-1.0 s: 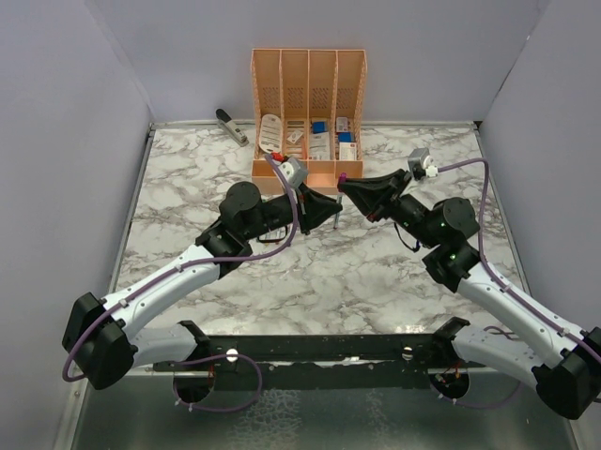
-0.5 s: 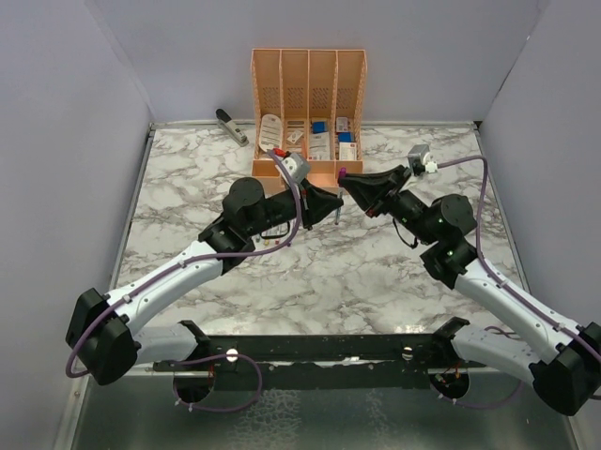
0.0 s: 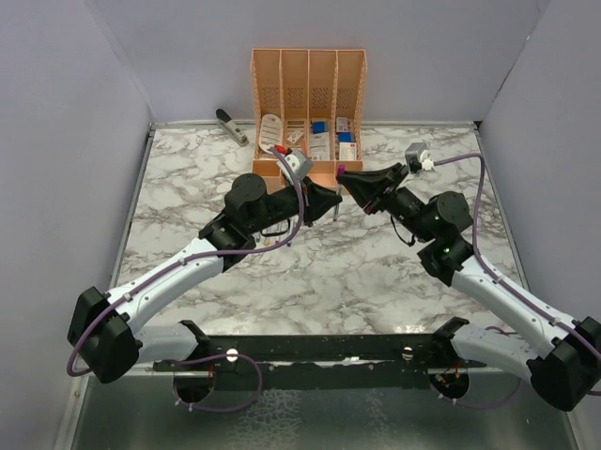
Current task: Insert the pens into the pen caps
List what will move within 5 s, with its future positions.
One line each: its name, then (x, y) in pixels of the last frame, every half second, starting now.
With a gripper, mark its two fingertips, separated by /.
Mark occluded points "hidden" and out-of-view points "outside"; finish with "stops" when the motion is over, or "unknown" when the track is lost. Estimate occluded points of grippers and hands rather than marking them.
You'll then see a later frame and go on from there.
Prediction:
white pen with magenta end: (337, 202) (332, 201) (328, 200) (322, 220) (311, 223) (305, 227) stops
magenta pen cap: (340, 172) (336, 172) (332, 172) (329, 195) hidden hidden hidden (306, 209) stops
robot's left gripper: (338, 191)/(340, 193) (336, 190)/(338, 191) (329, 194)/(331, 195) (324, 215)/(326, 216) (312, 220)/(314, 220) (305, 223)/(308, 223) (300, 225)/(308, 226) (300, 194)/(312, 195) (208, 183)/(239, 175) (167, 199)/(199, 188) (162, 202)/(195, 192)
robot's right gripper: (337, 178)/(339, 177) (337, 176)/(338, 175) (331, 180)/(345, 171) (353, 167)/(370, 158) (358, 176)/(376, 169) (358, 179)/(376, 173) (357, 180)/(375, 174) (361, 176)/(383, 171) (413, 160)/(434, 168) (438, 171)/(457, 182) (436, 176)/(455, 186)

